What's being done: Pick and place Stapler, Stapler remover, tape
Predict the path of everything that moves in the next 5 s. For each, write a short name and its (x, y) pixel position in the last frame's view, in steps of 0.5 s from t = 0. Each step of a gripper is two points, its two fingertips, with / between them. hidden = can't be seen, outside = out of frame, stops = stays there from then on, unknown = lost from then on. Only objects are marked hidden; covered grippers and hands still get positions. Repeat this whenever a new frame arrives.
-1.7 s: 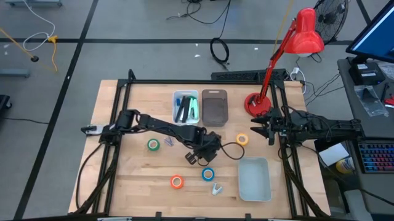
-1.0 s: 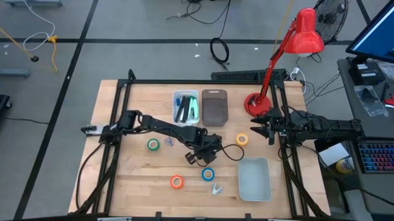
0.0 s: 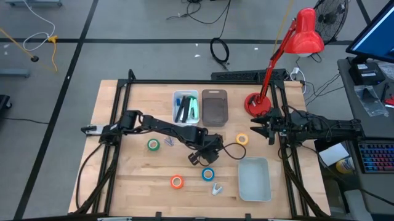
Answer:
robot's left gripper: (210, 155)/(210, 155) (210, 154)/(210, 154) (210, 150)/(210, 150) (214, 136)/(214, 137) (204, 99)/(204, 99) (178, 89)/(178, 89) (182, 90)/(182, 90) (178, 98)/(178, 98) (179, 103)/(179, 103) (178, 107)/(178, 107) (177, 105)/(180, 108)

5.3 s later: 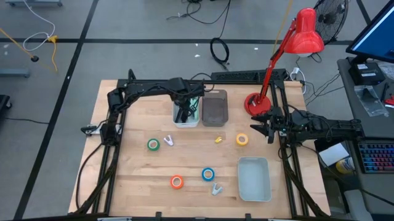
robot's left gripper: (178, 102)/(181, 105) (185, 102)/(188, 105) (193, 102)/(196, 105) (187, 105)/(190, 108) (183, 102)/(186, 106) (182, 100)/(185, 104) (186, 97)/(189, 101) (191, 94)/(193, 97) (192, 100)/(195, 104) (219, 132)/(219, 137) (219, 138)/(220, 144)

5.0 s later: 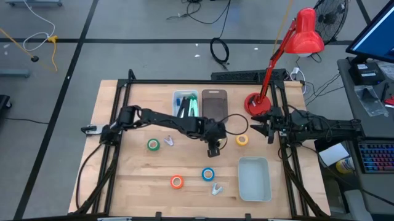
robot's left gripper: (219, 138)/(220, 144) (218, 136)/(220, 145) (218, 134)/(221, 143) (218, 137)/(221, 146) (218, 140)/(220, 146) (219, 146)/(219, 147) (222, 130)/(223, 132) (183, 99)/(184, 100) (171, 98)/(172, 99) (178, 102)/(179, 103) (177, 105)/(178, 106)

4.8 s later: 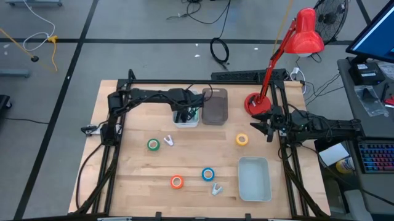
robot's left gripper: (177, 105)/(178, 106) (177, 105)/(179, 106) (178, 104)/(184, 109) (181, 98)/(187, 102) (198, 126)/(200, 131) (194, 144)/(196, 149) (173, 151)/(176, 156) (156, 145)/(161, 148) (163, 141)/(169, 142) stops

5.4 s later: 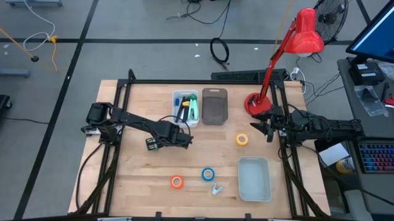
robot's left gripper: (162, 142)/(167, 140) (163, 143)/(168, 141) (161, 142)/(166, 140) (161, 142)/(165, 140) (165, 142)/(169, 140) (167, 140)/(168, 140) (175, 142)/(177, 141) (197, 121)/(199, 121) (208, 89)/(209, 90) (215, 95)/(216, 97) (215, 105)/(215, 106)

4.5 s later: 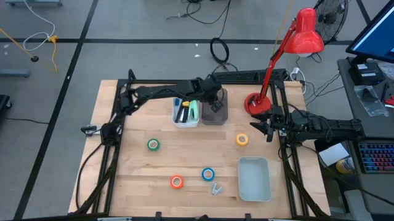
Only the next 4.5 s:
robot's left gripper: (215, 95)/(216, 97) (215, 105)/(215, 106) (215, 104)/(217, 107) (214, 96)/(218, 102) (214, 109)/(218, 116) (215, 138)/(219, 147) (199, 130)/(203, 138) (178, 130)/(181, 138) (157, 131)/(158, 139) (150, 136)/(150, 144)
robot's right gripper: (250, 123)/(251, 116) (250, 123)/(251, 116) (250, 123)/(251, 116) (250, 123)/(251, 116) (250, 123)/(251, 116) (250, 125)/(250, 118) (244, 131)/(241, 123) (225, 145)/(222, 136) (208, 164)/(205, 153) (206, 183)/(203, 172)

